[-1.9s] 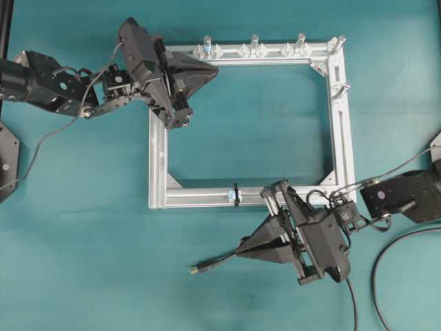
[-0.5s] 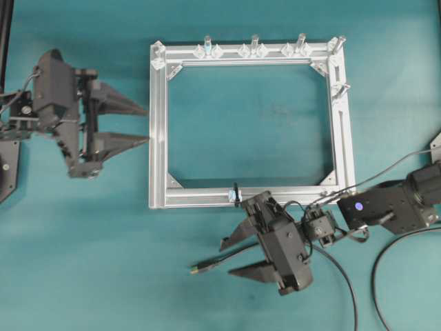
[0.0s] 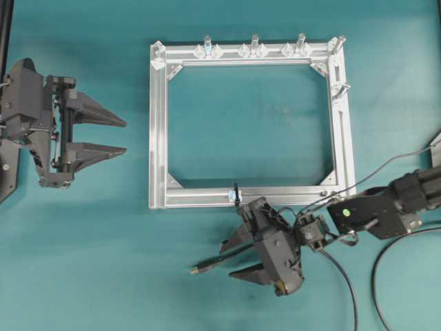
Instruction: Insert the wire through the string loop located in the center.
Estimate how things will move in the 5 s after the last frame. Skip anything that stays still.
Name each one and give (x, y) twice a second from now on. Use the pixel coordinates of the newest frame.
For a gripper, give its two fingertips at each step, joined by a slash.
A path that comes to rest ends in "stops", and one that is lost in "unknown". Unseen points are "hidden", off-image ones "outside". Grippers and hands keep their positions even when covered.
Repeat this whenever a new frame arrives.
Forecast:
black wire with USB plug: (322, 253) (322, 253) (324, 253) (328, 251) (332, 249) (336, 247) (351, 242) (368, 236) (377, 234) (375, 237) (383, 232)
robot's right gripper: (232, 283)/(221, 254) (227, 282)/(216, 254) (226, 270)/(223, 263) (226, 269)/(223, 263) (229, 264)/(226, 257) (240, 258)/(237, 251) (245, 255)/(242, 248) (278, 241)/(275, 234) (292, 233)/(289, 226) (285, 200)/(284, 192) (292, 197)/(292, 190)

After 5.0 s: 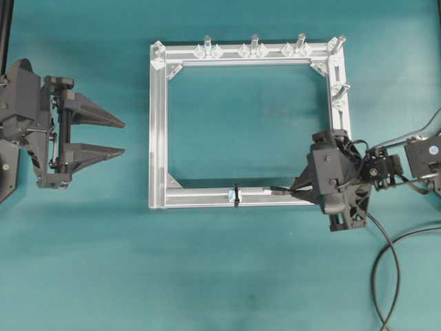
black wire with USB plug: (383, 232) (383, 231) (382, 232) (380, 232) (371, 232) (361, 231) (350, 231) stops
robot's left gripper: (122, 122)/(122, 156) (122, 122)/(122, 156) (122, 122)/(122, 157) (122, 122)/(122, 157) (122, 122)/(122, 157) (122, 122)/(122, 156) (122, 122)/(122, 156) (122, 128)/(122, 162) (149, 144)/(148, 177) (190, 155)/(190, 188) (201, 173)/(200, 205)
robot's right gripper: (292, 197)/(292, 190) (289, 198)/(288, 191) (289, 198)/(288, 191) (284, 199)/(284, 192) (262, 202)/(261, 195) (247, 203)/(247, 197) (241, 204)/(240, 197) stops

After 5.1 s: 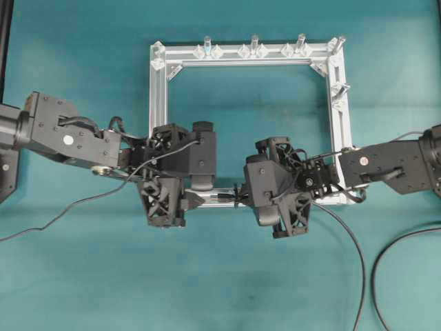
black wire with USB plug: (349, 231) (348, 232) (347, 233) (347, 233) (347, 233) (346, 233) (345, 233) (344, 233) (341, 234) (338, 235) (329, 237)
robot's left gripper: (204, 173)/(204, 205) (217, 174)/(217, 207) (224, 190)/(223, 221) (223, 198)/(222, 211) (222, 199)/(221, 212) (222, 199)/(222, 212) (222, 194)/(222, 207) (221, 193)/(221, 207) (217, 193)/(217, 206) (212, 192)/(211, 205) (209, 190)/(209, 203)
robot's right gripper: (239, 203)/(238, 196) (237, 204)/(237, 197) (238, 207)/(237, 200) (238, 206)/(238, 199) (238, 206)/(238, 200) (239, 206)/(238, 199) (239, 209)/(237, 193) (240, 210)/(238, 191) (252, 206)/(251, 186) (270, 202)/(268, 181) (270, 202)/(268, 182)

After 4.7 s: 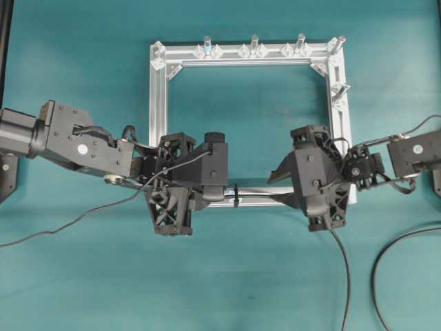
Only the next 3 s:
black wire with USB plug: (335, 236) (322, 239) (302, 241) (289, 238) (281, 236) stops
robot's left gripper: (208, 191)/(208, 204) (199, 189)/(199, 202) (164, 189)/(164, 202) (134, 186)/(134, 199) (132, 191)/(131, 203) (131, 195)/(131, 205) (132, 189)/(132, 217)

